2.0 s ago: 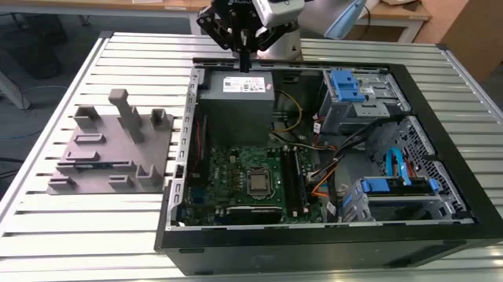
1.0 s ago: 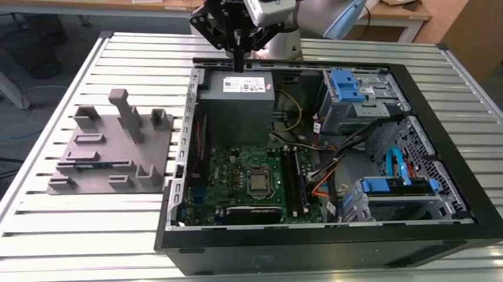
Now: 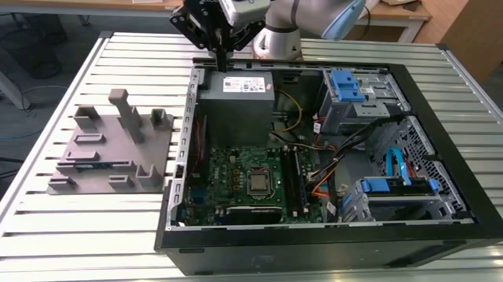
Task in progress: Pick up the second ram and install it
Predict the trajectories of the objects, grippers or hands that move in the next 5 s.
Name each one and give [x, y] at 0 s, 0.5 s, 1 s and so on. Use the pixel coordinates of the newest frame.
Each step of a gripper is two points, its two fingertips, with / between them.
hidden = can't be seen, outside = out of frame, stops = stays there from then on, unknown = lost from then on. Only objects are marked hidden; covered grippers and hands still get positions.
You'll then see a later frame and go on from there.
gripper: [224, 68]/[224, 68] [217, 68]/[217, 68] [211, 68]/[210, 68] [201, 68]/[200, 68] [192, 68]/[192, 68] [183, 67]/[183, 67] [171, 67]/[171, 67] [163, 67]/[162, 67] [155, 67]/[155, 67] [148, 67]/[148, 67] [142, 67]/[141, 67]

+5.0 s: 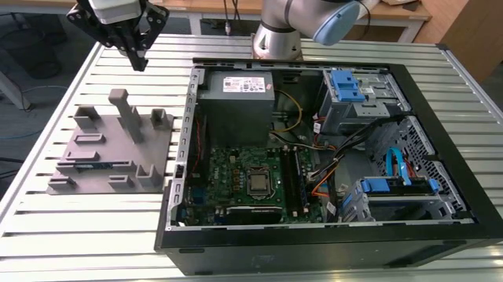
gripper: [142, 67]/[141, 67] [134, 67]/[134, 67] [125, 67]/[125, 67] [118, 67]/[118, 67] [112, 67]/[111, 67] [105, 67]/[104, 67] [97, 70]/[97, 70] [91, 75]/[90, 75] [87, 79]/[86, 79] [84, 81]/[84, 81] [82, 84]/[82, 84]

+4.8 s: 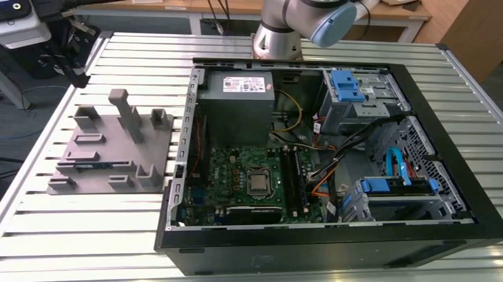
gripper: [83, 83]/[82, 83] [81, 86]/[80, 86] [78, 88]/[77, 88] [75, 90]/[74, 90] [71, 92]/[71, 92] [70, 96]/[69, 96] [71, 100]/[70, 100] [72, 103]/[71, 103] [73, 106]/[73, 106] [74, 110]/[74, 110] [75, 113]/[75, 113]

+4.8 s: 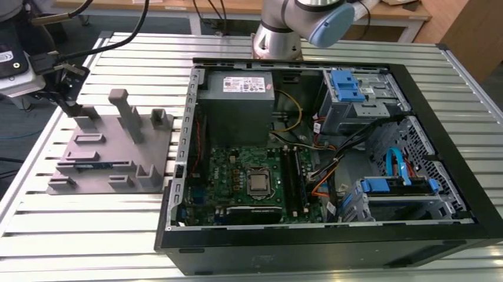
gripper: [75, 112]/[74, 112] [75, 116]/[75, 116] [76, 118]/[76, 118] [77, 121]/[76, 120] [77, 123]/[77, 123] [78, 126]/[78, 126] [79, 129]/[79, 129] [79, 132]/[79, 132] [79, 134]/[79, 134] [80, 137]/[80, 137] [82, 140]/[81, 140]

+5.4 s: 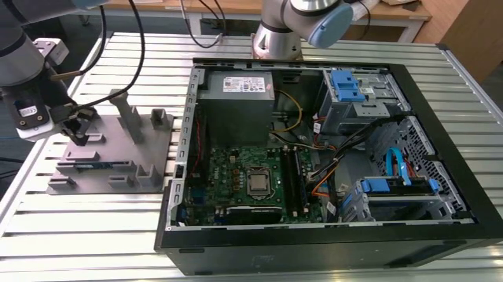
gripper: [82, 142]/[82, 142] [81, 146]/[81, 146] [82, 147]/[81, 147] [82, 147]/[82, 147] [88, 147]/[87, 147] [89, 151]/[89, 151] [93, 154]/[93, 154] [95, 158]/[95, 158] stops

